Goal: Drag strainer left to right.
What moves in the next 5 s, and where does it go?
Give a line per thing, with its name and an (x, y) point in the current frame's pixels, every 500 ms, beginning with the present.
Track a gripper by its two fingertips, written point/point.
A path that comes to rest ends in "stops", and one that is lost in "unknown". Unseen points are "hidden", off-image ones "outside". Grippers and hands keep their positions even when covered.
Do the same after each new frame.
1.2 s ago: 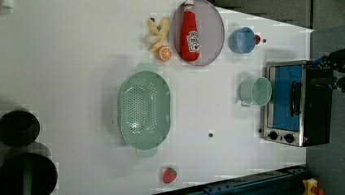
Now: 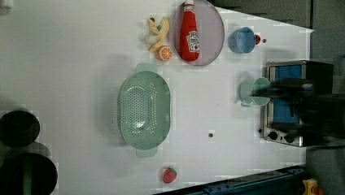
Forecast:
green oval strainer: (143, 110) (143, 110) (143, 110) (143, 110) (145, 109) (149, 107) (162, 106) (185, 104) (202, 102) (212, 104) (222, 106)
black robot gripper: (250, 95)/(264, 126) (184, 99)/(194, 130) (142, 100)/(149, 129) (138, 96)/(141, 122) (143, 93)/(145, 118) (149, 91)/(151, 116) (166, 93)/(168, 117) (188, 92)/(190, 114) (206, 90)/(208, 112) (216, 90)/(219, 112) (226, 91)/(229, 112)

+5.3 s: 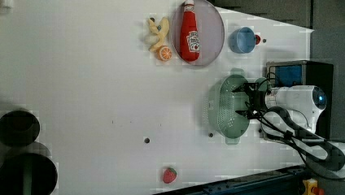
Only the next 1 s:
black robot gripper: (232, 92)/(235, 112) (248, 84)/(256, 106) (282, 97)/(292, 120)

